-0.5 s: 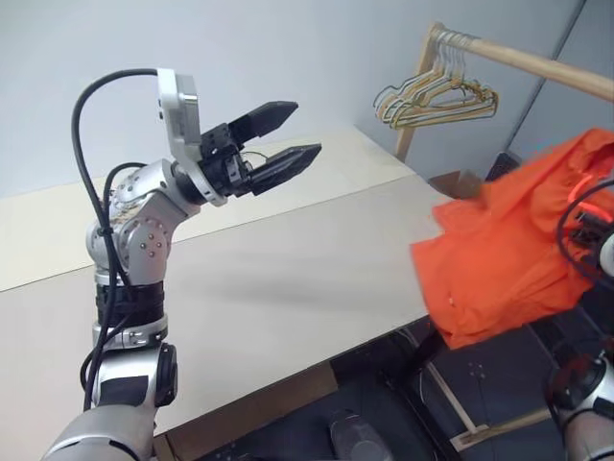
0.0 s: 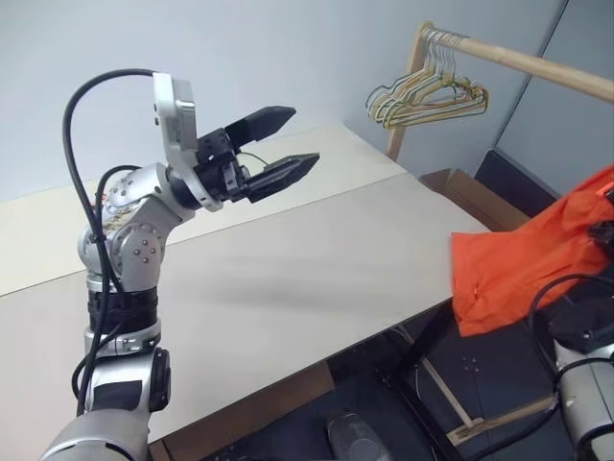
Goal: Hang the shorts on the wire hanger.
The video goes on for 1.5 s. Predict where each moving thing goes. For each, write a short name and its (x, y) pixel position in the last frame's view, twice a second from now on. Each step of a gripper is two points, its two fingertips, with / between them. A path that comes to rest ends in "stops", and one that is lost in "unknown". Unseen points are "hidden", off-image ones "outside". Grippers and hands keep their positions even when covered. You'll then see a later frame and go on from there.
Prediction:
orange shorts: (533, 259) (530, 271) (526, 272) (546, 323)
left gripper: (296, 110)/(319, 155) (296, 110)/(319, 157) (275, 160)/(298, 201) (245, 226)/(267, 267)
right gripper: outside outside (477, 134)/(550, 106) (384, 221)/(416, 184)

